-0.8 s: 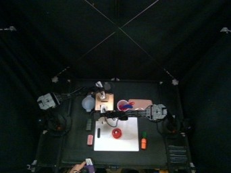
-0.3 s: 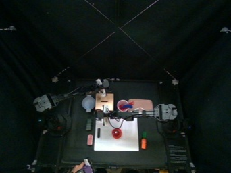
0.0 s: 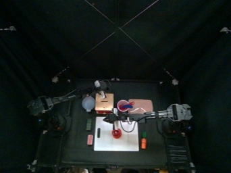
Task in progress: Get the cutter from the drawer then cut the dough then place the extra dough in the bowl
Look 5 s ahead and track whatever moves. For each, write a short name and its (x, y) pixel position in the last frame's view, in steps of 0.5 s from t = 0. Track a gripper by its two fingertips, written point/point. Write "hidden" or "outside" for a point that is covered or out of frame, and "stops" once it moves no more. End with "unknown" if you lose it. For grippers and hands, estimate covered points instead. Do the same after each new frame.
left gripper: (108, 87)/(109, 90) (109, 106)/(111, 111) (112, 123)/(112, 130) (115, 129)/(114, 137) (115, 130)/(114, 138) (115, 130)/(114, 137) (114, 131)/(114, 137) (114, 132)/(114, 136) (115, 133)/(115, 135) stops
right gripper: (103, 120)/(103, 121) (114, 118)/(113, 123) (120, 122)/(120, 128) (120, 126)/(121, 133) (119, 128)/(120, 134) (118, 129)/(120, 134) (118, 130)/(120, 134) (118, 131)/(119, 134) stops

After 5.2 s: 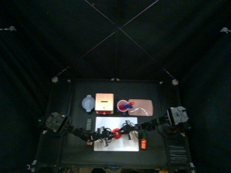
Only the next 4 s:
left gripper: (116, 134)/(116, 135) (116, 134)/(116, 135) (115, 134)/(115, 135) (114, 131)/(114, 133) stops

